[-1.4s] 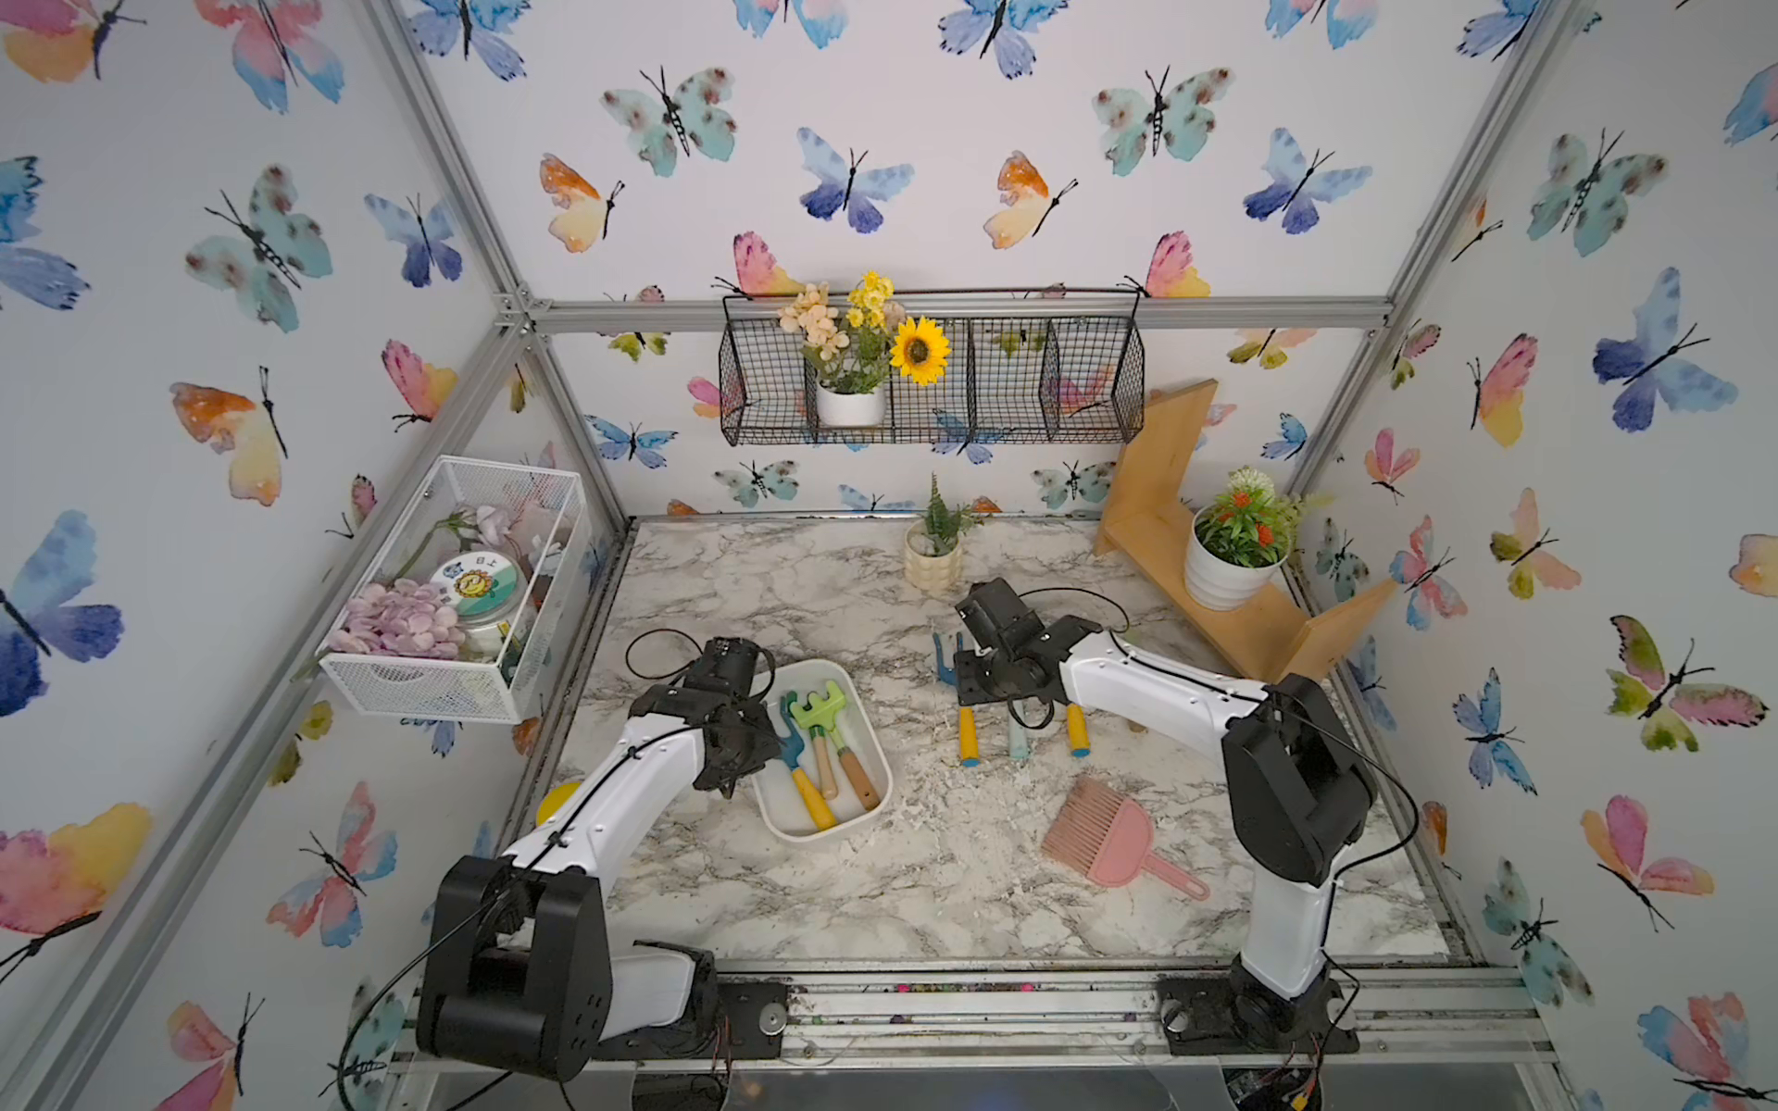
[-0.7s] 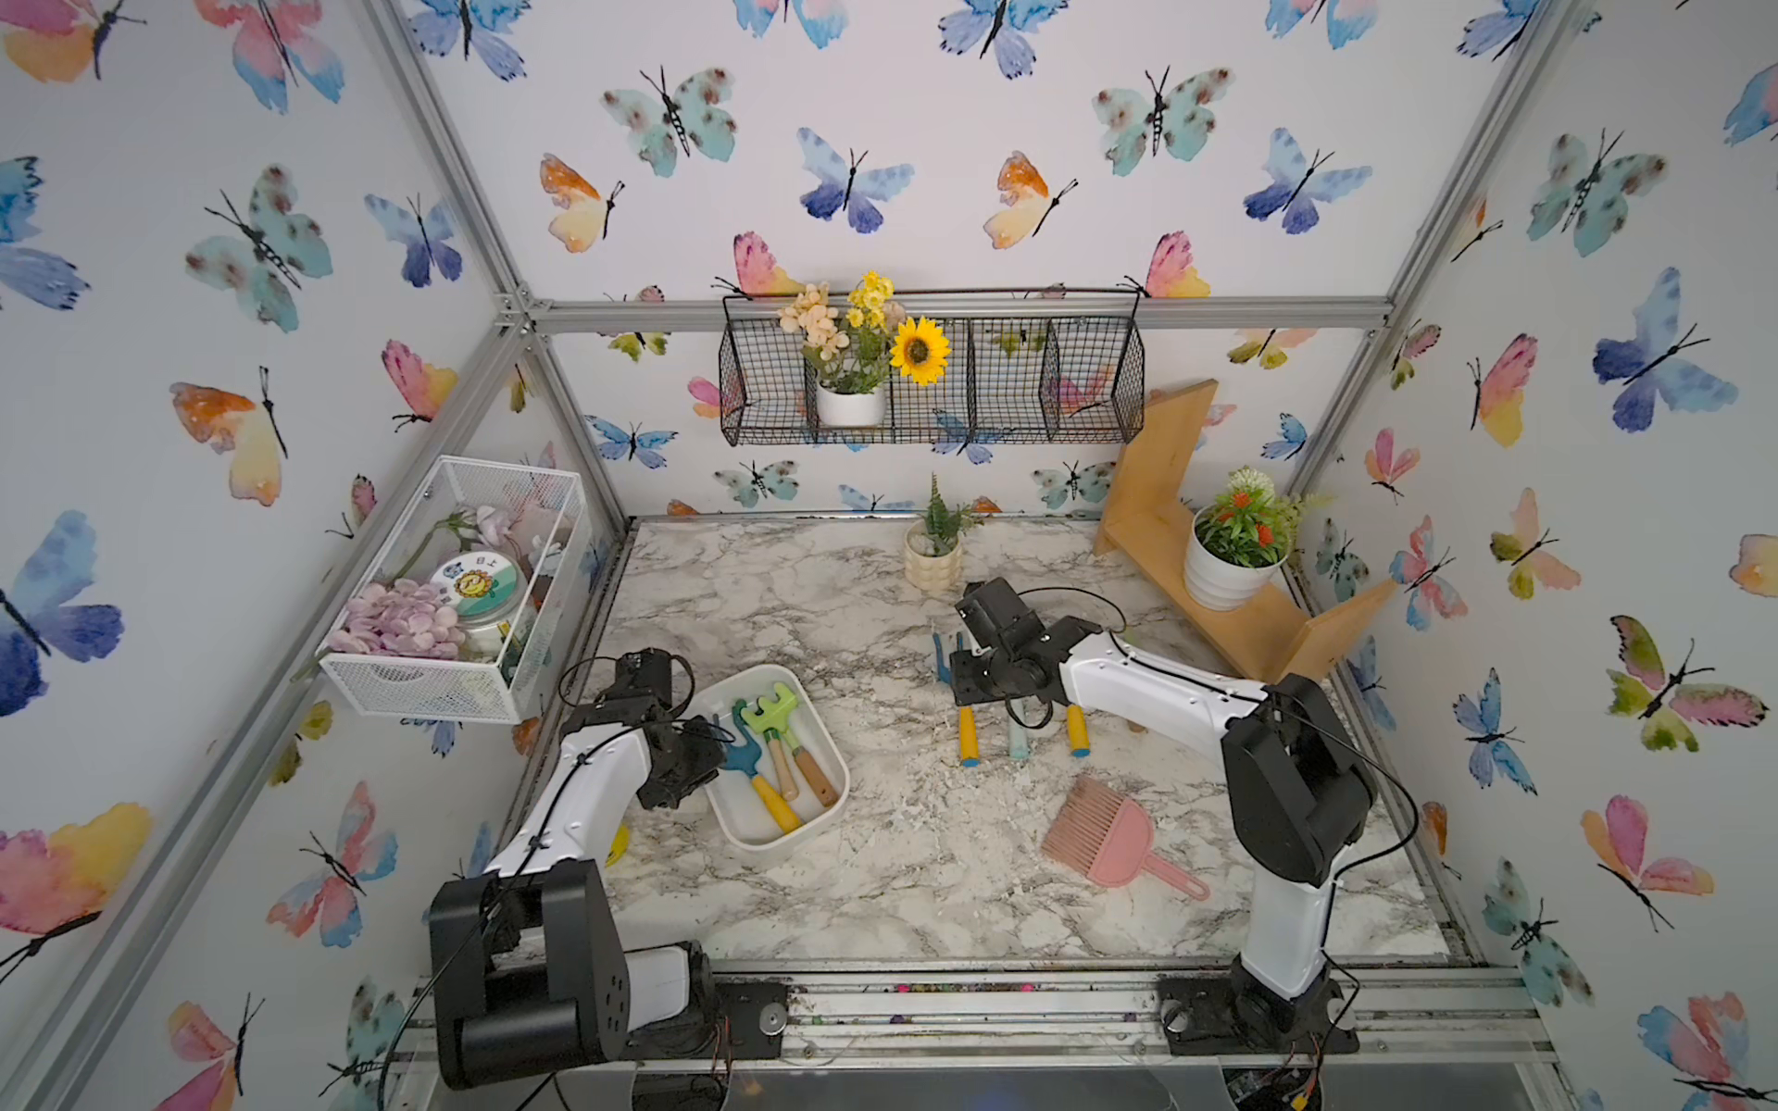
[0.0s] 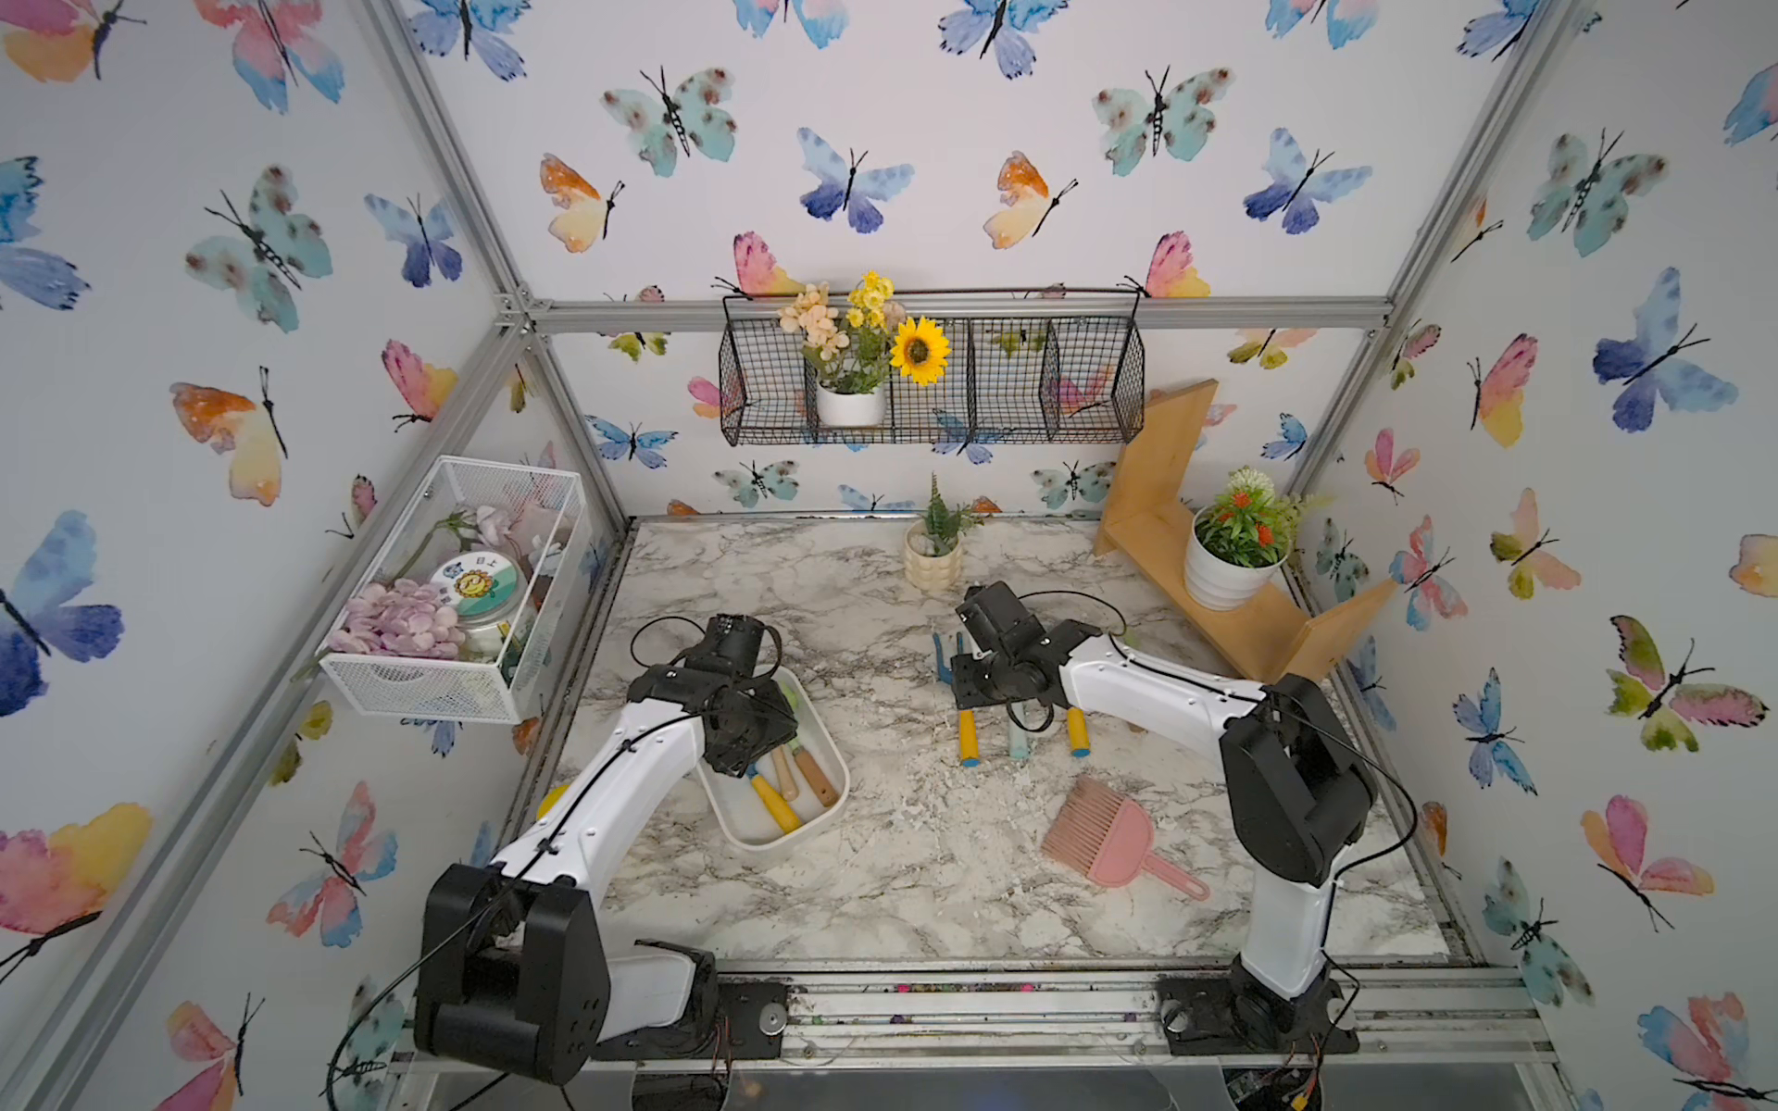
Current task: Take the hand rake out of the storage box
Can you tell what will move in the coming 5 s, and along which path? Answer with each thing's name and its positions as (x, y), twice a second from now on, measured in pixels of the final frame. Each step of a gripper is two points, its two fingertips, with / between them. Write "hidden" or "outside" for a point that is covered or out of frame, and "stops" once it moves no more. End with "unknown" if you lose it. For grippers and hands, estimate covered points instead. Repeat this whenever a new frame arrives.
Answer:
light green rake with wooden handle: (792, 744) (794, 747) (796, 749) (806, 737) (819, 716) (851, 700) (899, 696) stops
robot's left gripper: (760, 744)/(786, 729) (792, 749)/(815, 735) (790, 767)/(812, 753) (793, 765)/(809, 756) (800, 735)/(816, 727) (863, 690)/(880, 687) (893, 702)/(909, 702) stops
robot's right gripper: (953, 686)/(982, 683) (954, 687)/(983, 683) (954, 688)/(984, 684) (955, 689)/(985, 685) (955, 684)/(985, 680) (965, 673)/(995, 669) (1008, 657)/(1040, 656) stops

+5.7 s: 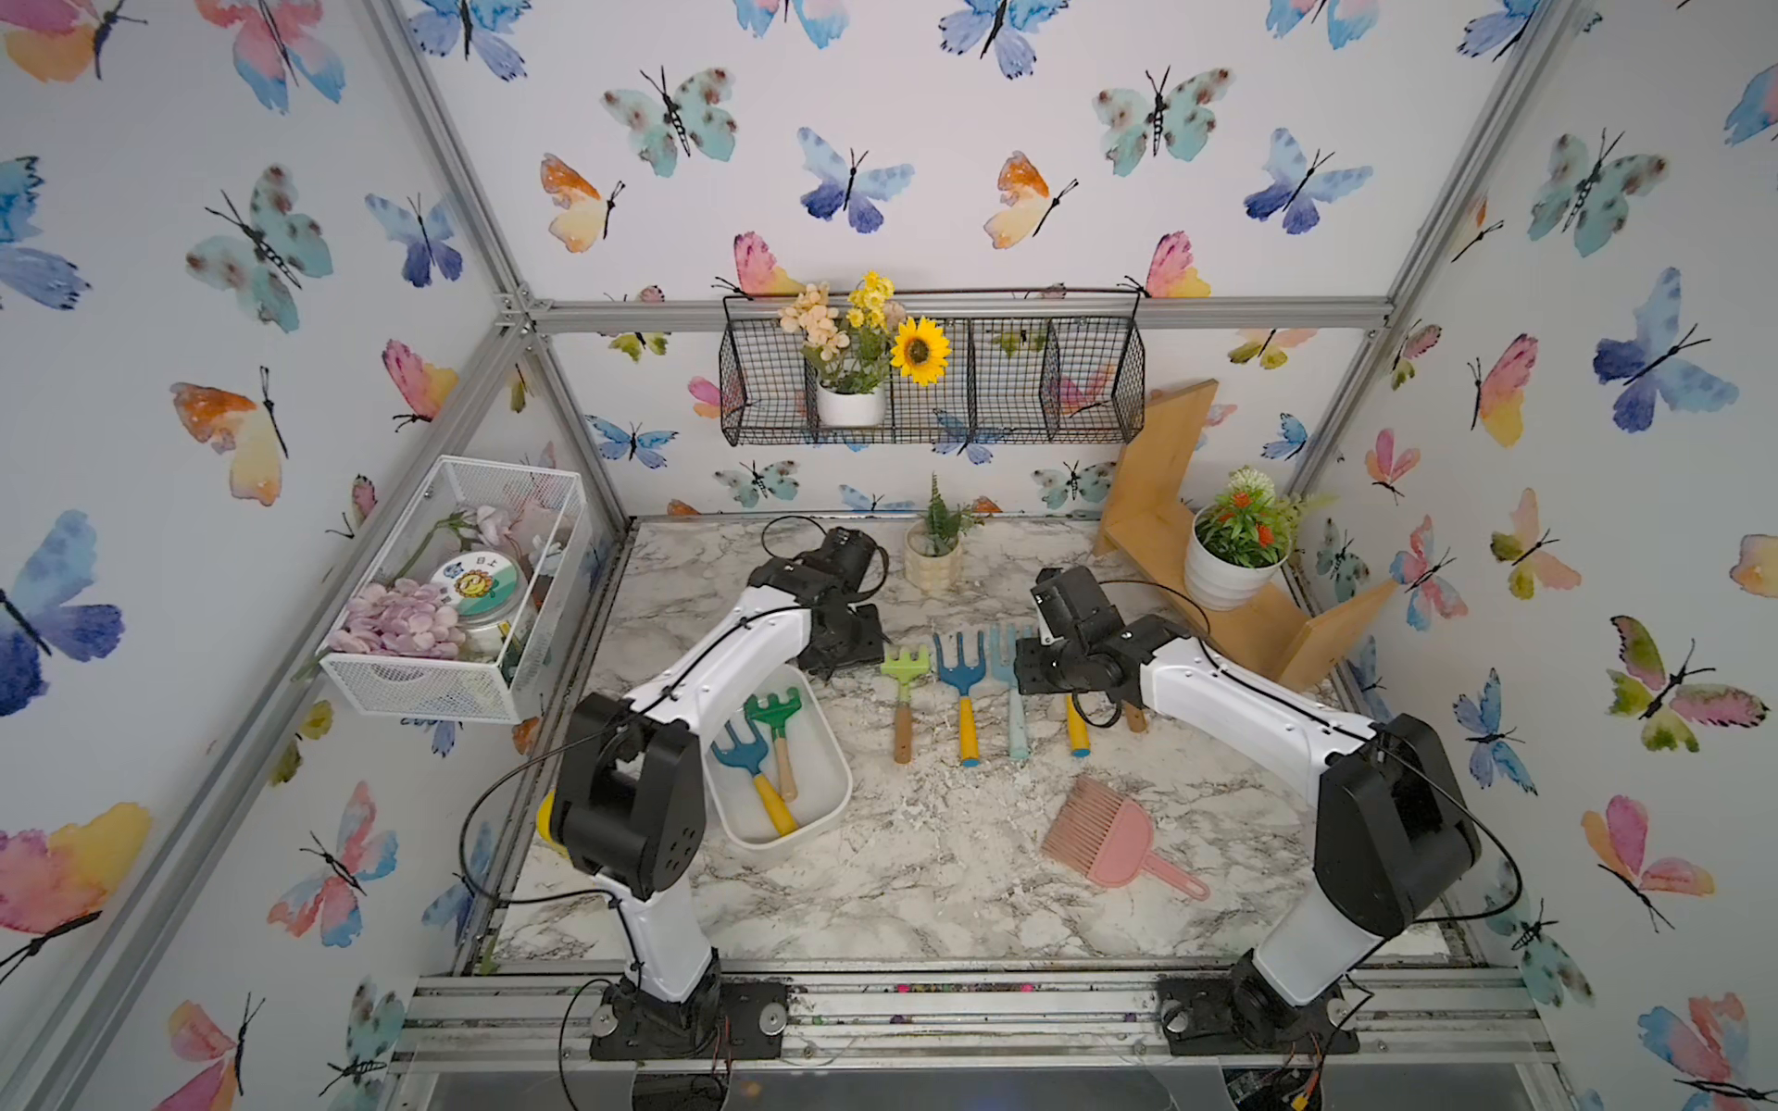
dark green rake with wooden handle: (778, 742) (778, 742) (778, 742) (778, 742) (778, 742) (780, 704) (820, 676) (857, 672) (836, 705) stops
robot's left gripper: (838, 660)/(873, 653) (754, 757)/(785, 748) (768, 762)/(789, 756) (778, 756)/(787, 753) (777, 759)/(792, 754) (776, 724)/(788, 721) (808, 657)/(821, 655) (863, 681)/(875, 680) (836, 715)/(848, 714) (821, 720)/(833, 719) (834, 701)/(846, 700)

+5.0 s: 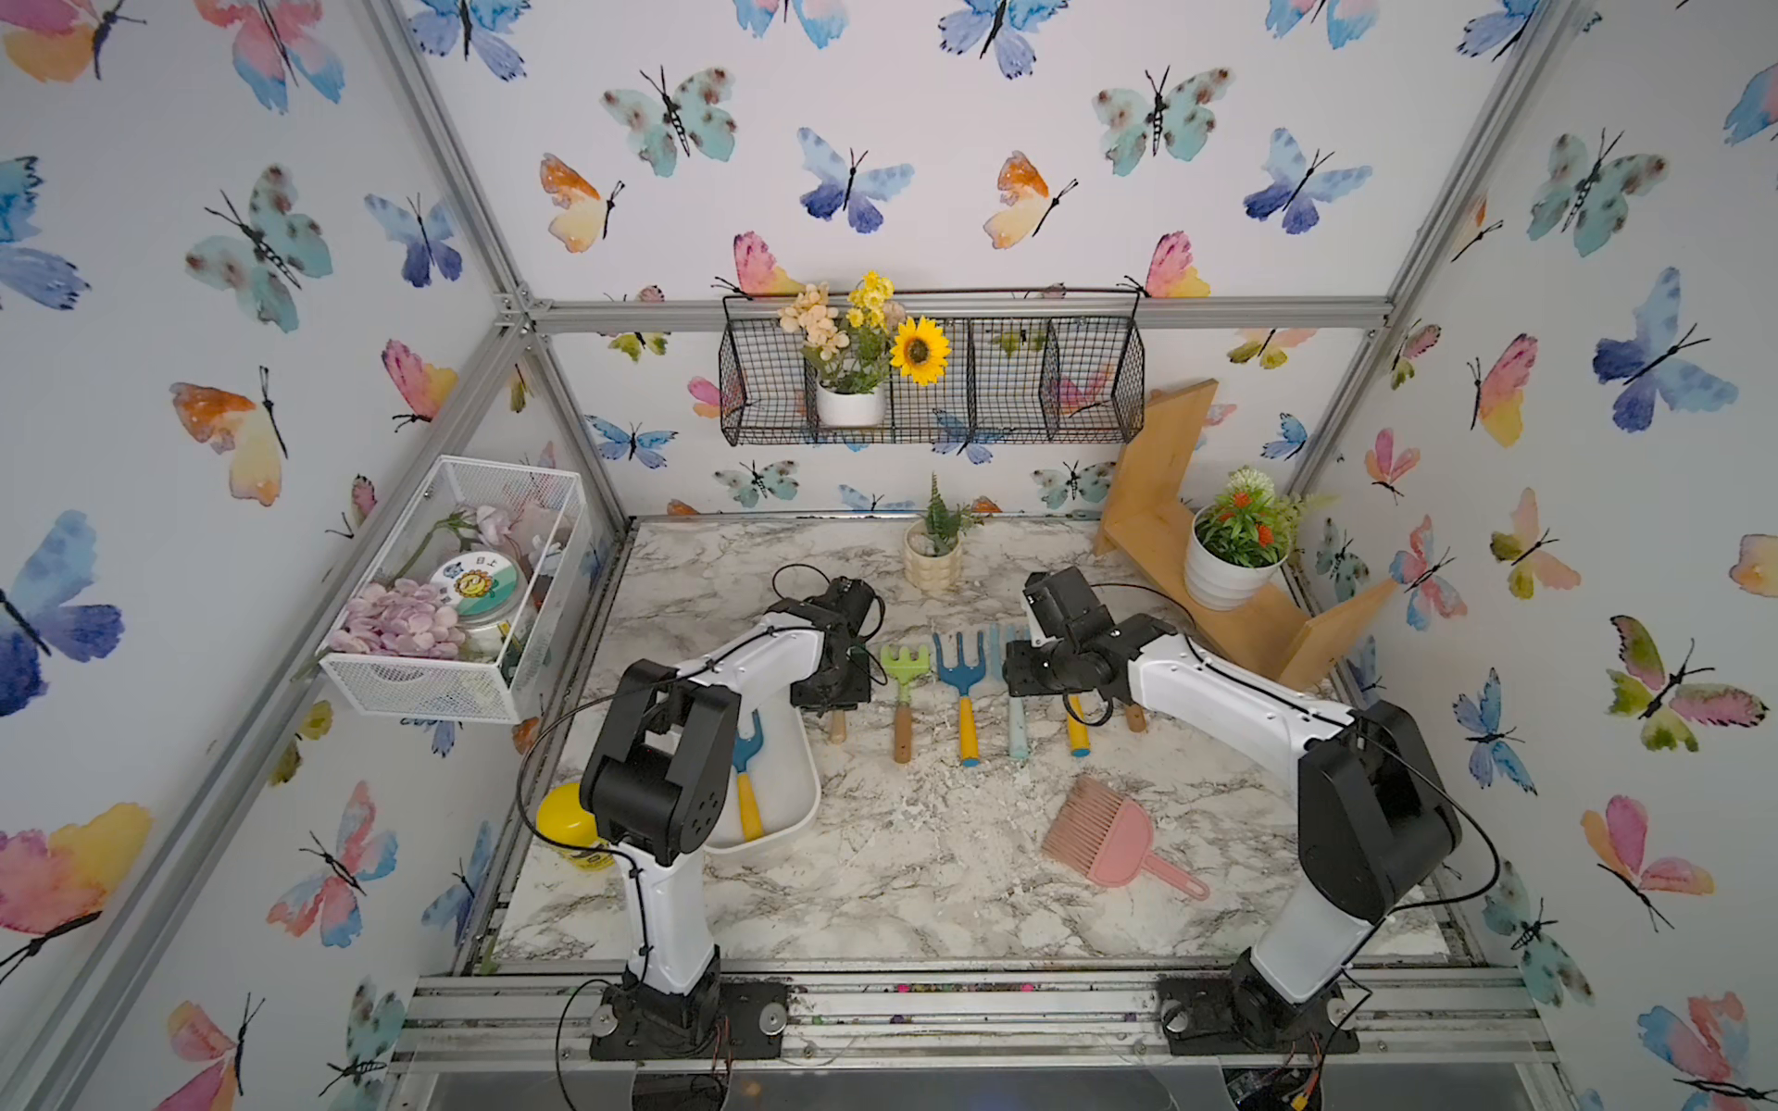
blue rake with yellow handle: (739, 769) (739, 769) (739, 769) (739, 769) (739, 769) (739, 769) (740, 769) (743, 750) (746, 713) (749, 676) (750, 649)
robot's left gripper: (834, 701)/(846, 700) (836, 705)/(847, 704) (839, 713)/(850, 712) (838, 714)/(855, 714) (832, 698)/(861, 697) (729, 696)/(761, 687) (727, 786)/(757, 776) (736, 789)/(756, 782) (742, 763)/(754, 759) (739, 668)/(750, 664) (741, 645)/(753, 640)
robot's right gripper: (1005, 673)/(1036, 672) (1006, 676)/(1037, 675) (1007, 680)/(1038, 679) (1007, 680)/(1038, 679) (1007, 680)/(1038, 679) (1006, 676)/(1037, 674) (1001, 661)/(1031, 659) (997, 663)/(1027, 661) (937, 689)/(966, 682) (842, 724)/(869, 714) (799, 740)/(824, 734)

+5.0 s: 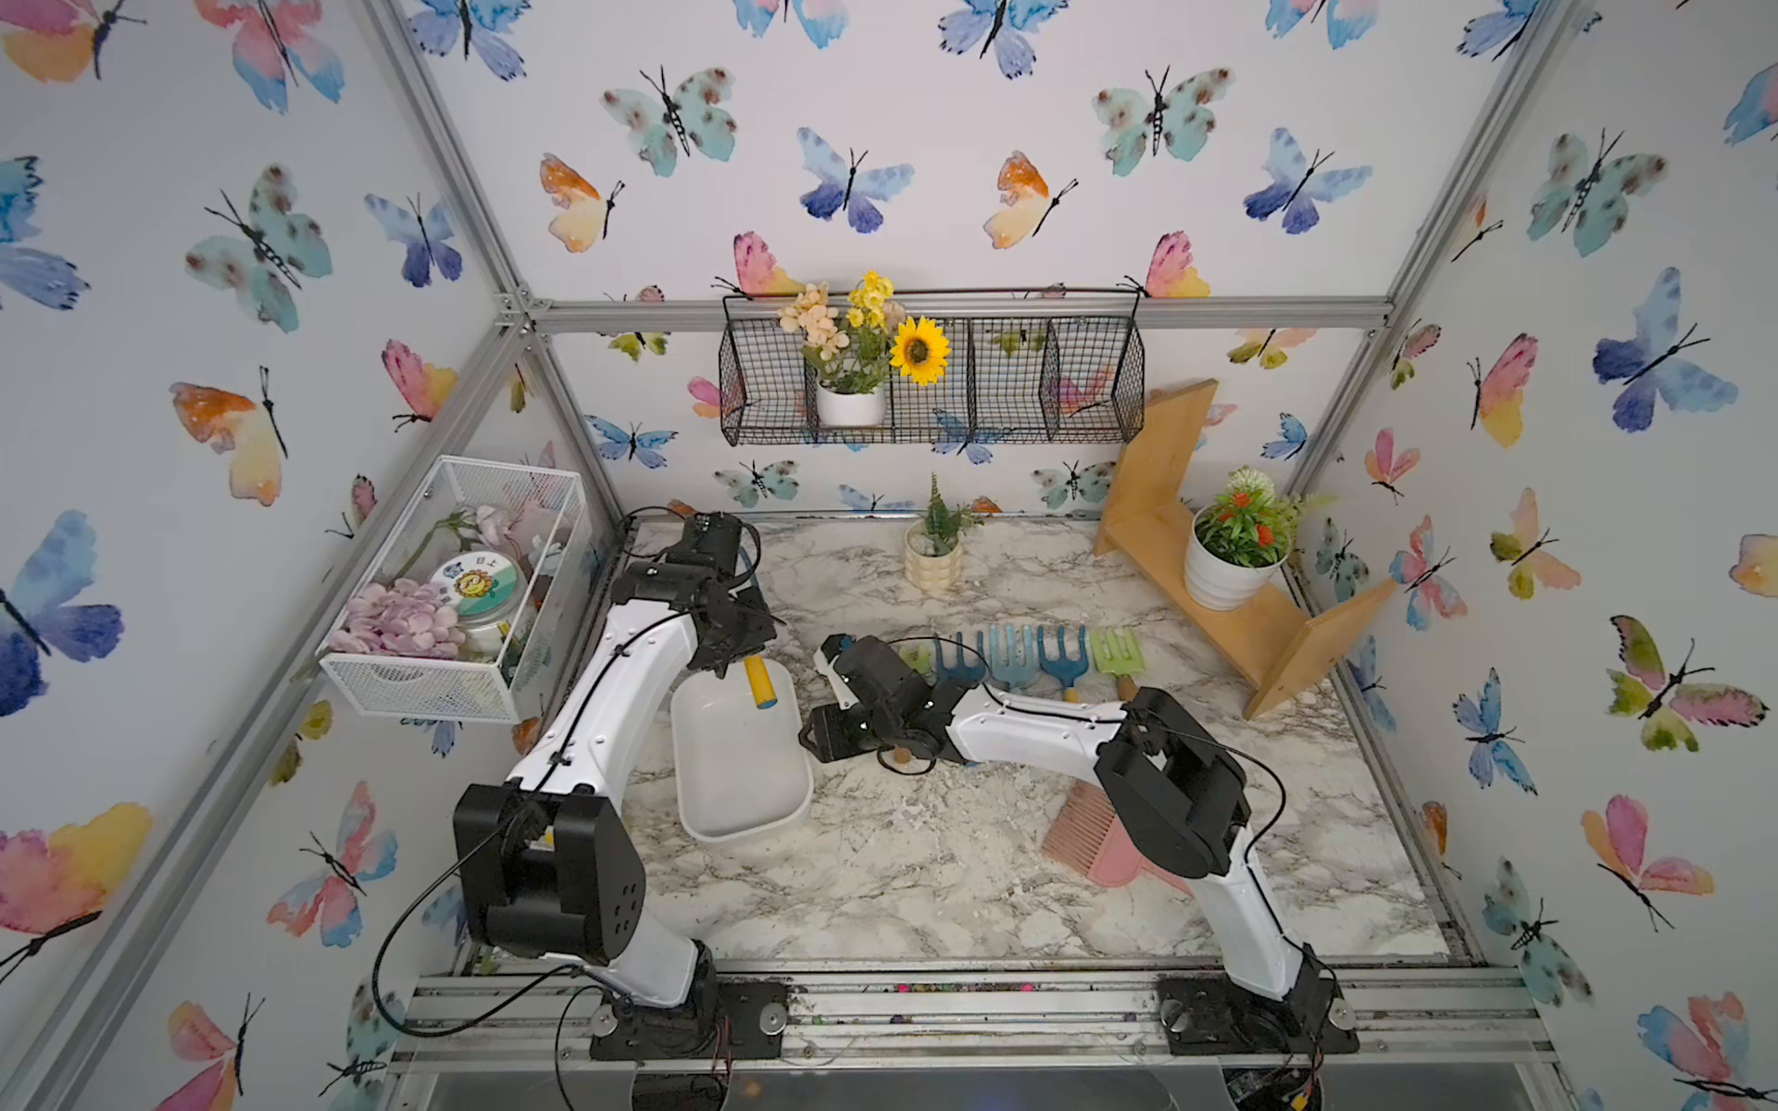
white storage box: (739, 750) (711, 755) stops
blue rake with yellow handle: (750, 647) (756, 642) (770, 636) (800, 668) (786, 697) stops
robot's left gripper: (741, 644)/(753, 639) (746, 642)/(758, 638) (766, 643)/(777, 639) (794, 664)/(804, 663) (782, 702)/(793, 701) (779, 704)/(790, 704) (780, 712)/(791, 711) (777, 710)/(794, 710) (780, 664)/(801, 663) (745, 620)/(816, 610) (657, 701)/(727, 678)
robot's right gripper: (798, 741)/(822, 735) (746, 738)/(767, 737) (803, 724)/(831, 718) (891, 684)/(921, 681) (899, 695)/(929, 691) (900, 697)/(929, 693) (900, 696)/(929, 693) (900, 696)/(929, 693) (903, 687)/(940, 682) (1052, 595)/(1114, 596) (1163, 639)/(1228, 645)

